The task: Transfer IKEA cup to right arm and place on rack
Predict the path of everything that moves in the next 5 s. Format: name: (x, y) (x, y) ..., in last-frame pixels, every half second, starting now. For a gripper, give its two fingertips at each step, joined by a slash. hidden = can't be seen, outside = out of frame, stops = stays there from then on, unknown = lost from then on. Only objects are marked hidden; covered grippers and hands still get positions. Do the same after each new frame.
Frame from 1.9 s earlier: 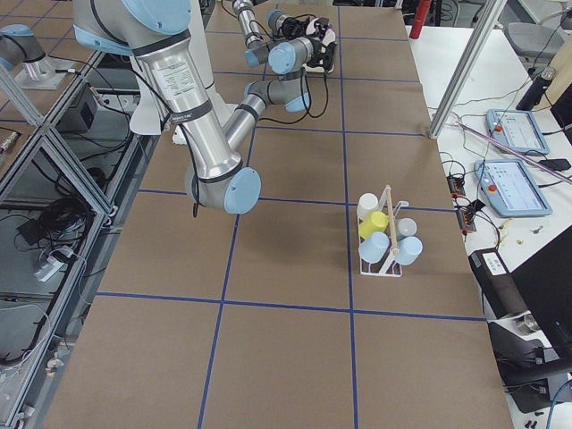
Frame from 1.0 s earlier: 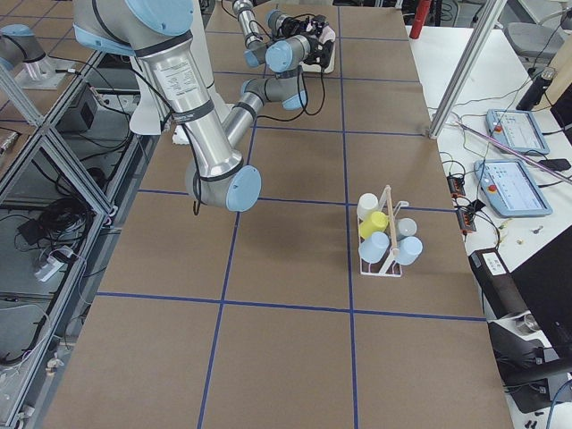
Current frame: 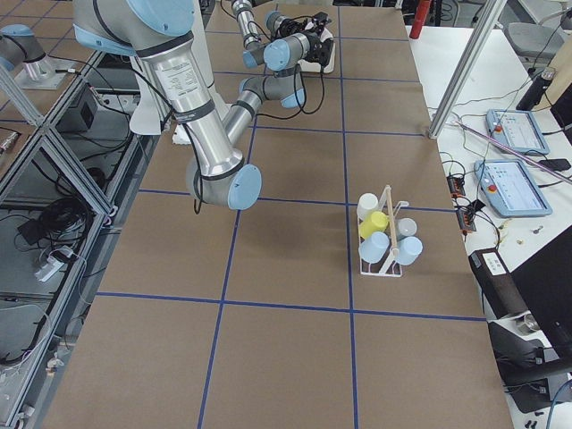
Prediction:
pale pink cup: (325, 37) (326, 37) (326, 37) (328, 38) (345, 44) (362, 49) (379, 85) (394, 111) (404, 134) (409, 157) (414, 180)
robot's left gripper: (309, 42)/(310, 41) (309, 42)/(309, 41) (310, 42)/(310, 41) (306, 47)/(314, 34) (302, 50)/(315, 27) (301, 48)/(313, 25) (301, 49)/(310, 27) (300, 55)/(307, 34) (301, 46)/(307, 30) (304, 38)/(309, 23) (303, 38)/(309, 23)
robot's right gripper: (329, 21)/(324, 47) (330, 23)/(325, 48) (330, 24)/(325, 47) (330, 25)/(326, 44) (338, 24)/(334, 43) (365, 32)/(361, 53) (386, 75)/(384, 96) (409, 119)/(409, 139) (424, 153)/(424, 169) (425, 179)/(425, 194) (425, 184)/(426, 199)

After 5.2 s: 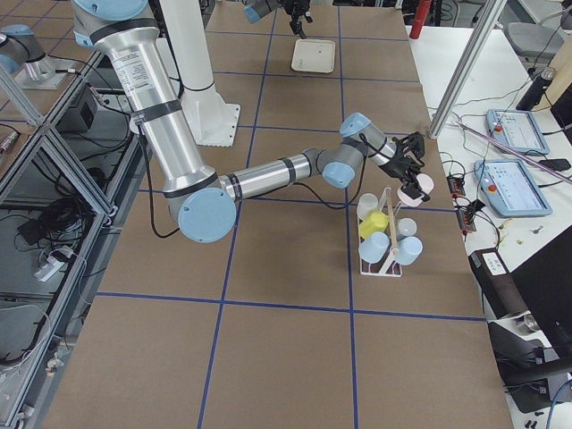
pale pink cup: (416, 189) (411, 196) (407, 201) (404, 203) (403, 207) hidden hidden hidden hidden hidden (403, 207)
robot's left gripper: (303, 38)/(309, 23) (303, 38)/(309, 23) (303, 38)/(309, 23) (303, 38)/(309, 23) (303, 38)/(309, 23) (303, 37)/(309, 23) (308, 26)/(311, 14) (313, 13)/(312, 10) (314, 13)/(310, 17) (317, 7)/(311, 15) outside/(314, 9)
robot's right gripper: (426, 185)/(427, 200) (422, 191)/(423, 205) (416, 198)/(417, 212) (412, 198)/(413, 211) (411, 192)/(413, 210) (416, 186)/(420, 205) (428, 190)/(436, 214) (399, 226)/(412, 253) (369, 249)/(383, 277) (352, 253)/(365, 282) (338, 267)/(349, 297)

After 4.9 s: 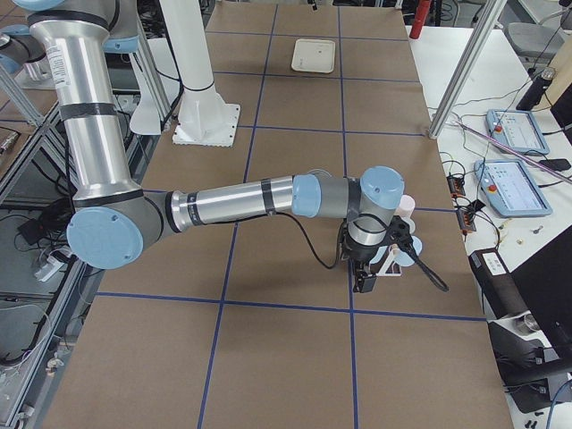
robot's left gripper: outside/(314, 9) outside/(315, 9) (321, 1)/(316, 11) outside/(313, 6) outside stops
robot's right gripper: (341, 263)/(353, 293) (322, 281)/(331, 312) (321, 279)/(328, 310) (327, 276)/(332, 307) (328, 273)/(333, 305) (328, 270)/(332, 301) (327, 270)/(330, 302) (327, 269)/(329, 300) (327, 255)/(327, 286) (323, 256)/(321, 288) (319, 260)/(316, 291)

